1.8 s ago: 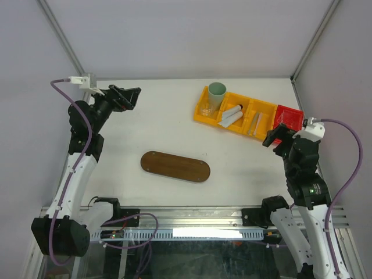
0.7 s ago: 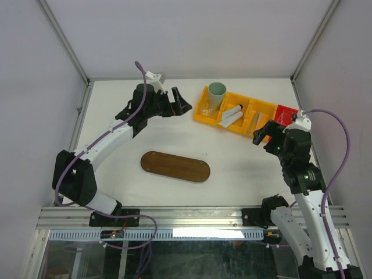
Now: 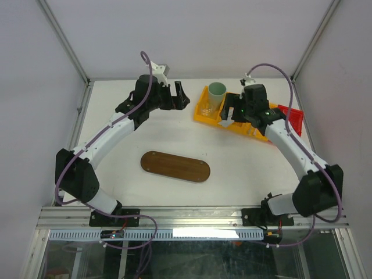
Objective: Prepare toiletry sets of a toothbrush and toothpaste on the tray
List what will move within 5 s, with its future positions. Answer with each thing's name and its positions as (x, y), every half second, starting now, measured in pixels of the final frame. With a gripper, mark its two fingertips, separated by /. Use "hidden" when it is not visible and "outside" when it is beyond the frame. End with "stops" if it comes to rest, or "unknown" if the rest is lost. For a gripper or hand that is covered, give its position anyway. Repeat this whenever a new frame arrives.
clear glass cup: (207, 109) (207, 109) (207, 109) (207, 109) (207, 108) (195, 101) (162, 140) (151, 152) (148, 155) stops
robot's left gripper: (171, 100)/(189, 100) (162, 97)/(181, 99) (161, 97)/(180, 99) (161, 97)/(180, 99) (161, 97)/(180, 99) (139, 89)/(160, 89) (107, 84)/(130, 80) (81, 90)/(105, 79) (75, 91)/(98, 79) stops
robot's right gripper: (221, 114)/(238, 116) (211, 102)/(221, 102) (213, 102)/(219, 102) (217, 105)/(218, 105) (216, 103)/(217, 103) (206, 98)/(207, 98) (166, 133)/(167, 133) (159, 144)/(160, 144) (156, 147)/(156, 147) stops

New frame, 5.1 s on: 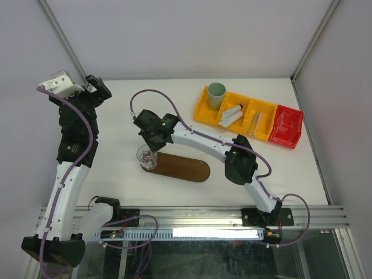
robot's left gripper: (76, 90)/(99, 78) (75, 90)/(98, 78) (76, 89)/(99, 78) (80, 88)/(103, 77) (102, 87)/(123, 80) (128, 90)/(146, 86) (157, 96)/(175, 98) stops
robot's right gripper: (155, 149)/(155, 149) (154, 149)/(156, 148) (152, 150)/(158, 146) (156, 137)/(171, 128) (204, 130)/(224, 126) (216, 123)/(236, 124) (231, 124)/(252, 126) (270, 116)/(283, 121) (282, 119)/(289, 122) (281, 117)/(283, 118) (281, 118)/(283, 119)

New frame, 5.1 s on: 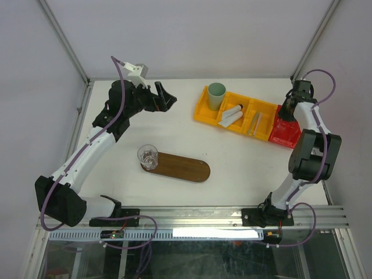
clear rectangular toothbrush holder: (287, 126) (289, 124) (288, 116) (243, 114) (214, 121) (213, 122) (213, 122) (213, 122) (212, 123) (196, 136) (178, 153)
robot's left gripper: (159, 97)/(176, 98) (160, 98)/(177, 99) (160, 98)/(177, 99) (158, 98)/(175, 99) (167, 99)/(183, 101) (206, 128)/(217, 131) (205, 128)/(213, 129) (207, 126)/(215, 127) (209, 127)/(211, 127) (193, 137)/(195, 137) (176, 156)/(177, 157)
robot's right gripper: (282, 118)/(283, 119) (288, 113)/(288, 113) (295, 103)/(295, 103) (244, 111)/(244, 111) (220, 116)/(220, 116) (218, 120)/(218, 120) (219, 119)/(219, 119) (219, 120)/(219, 120) (218, 121)/(218, 122) (226, 109)/(243, 112) (245, 120)/(268, 122)

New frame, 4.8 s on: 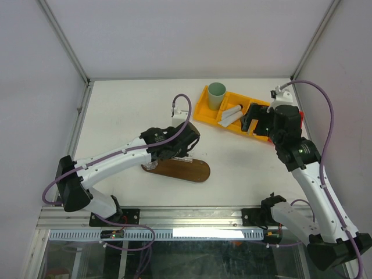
clear rectangular toothbrush holder: (179, 151) (175, 159) (172, 164) stops
robot's left gripper: (180, 149)/(182, 150) (175, 160)/(176, 160) (172, 165)/(173, 165) (172, 164)/(173, 164) (172, 164)/(174, 164) (172, 163)/(173, 163) (170, 164)/(172, 165) (167, 163)/(174, 164) (166, 162)/(175, 163) (167, 164)/(175, 165) (169, 164)/(174, 165)
robot's right gripper: (242, 118)/(264, 120) (247, 121)/(270, 123) stops

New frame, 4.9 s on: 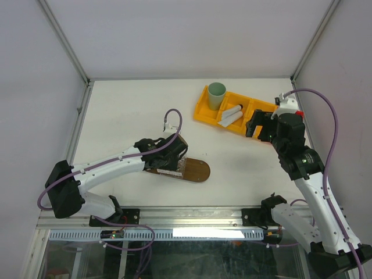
green cup: (216, 96) (216, 96) (216, 96) (216, 96) (216, 96) (216, 96) (216, 96) (216, 96) (216, 96) (218, 96) (224, 95)
robot's left gripper: (169, 164)/(174, 165) (169, 164)/(174, 165) (170, 163)/(173, 164) (169, 163)/(174, 164) (168, 163)/(175, 164) (168, 150)/(183, 153) (165, 81)/(190, 86) (135, 87)/(157, 88) (132, 81)/(156, 82) stops
robot's right gripper: (248, 123)/(271, 125) (248, 123)/(271, 125) (248, 123)/(271, 125) (248, 123)/(271, 125) (248, 123)/(271, 125) (247, 123)/(270, 125) (241, 125)/(263, 128) (229, 105)/(248, 110) (218, 85)/(234, 90) (223, 90)/(226, 91) (223, 91)/(224, 91)

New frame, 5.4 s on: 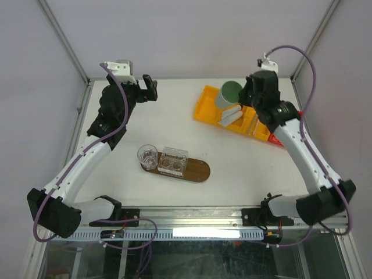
green cup: (229, 95) (221, 135) (212, 153) (207, 161) (203, 161) stops
robot's left gripper: (132, 80)/(155, 81) (134, 83)/(156, 83) (132, 84)/(154, 83) (125, 83)/(148, 81) (124, 81)/(146, 79) stops
robot's right gripper: (241, 93)/(241, 93) (234, 129)/(235, 129) (223, 147)/(223, 147) (216, 153)/(217, 153) (211, 152)/(211, 151) (209, 153)/(210, 153) (209, 154)/(210, 153) (209, 154)/(210, 154) (209, 155)/(211, 154) (205, 156)/(213, 153) (203, 152)/(220, 146)

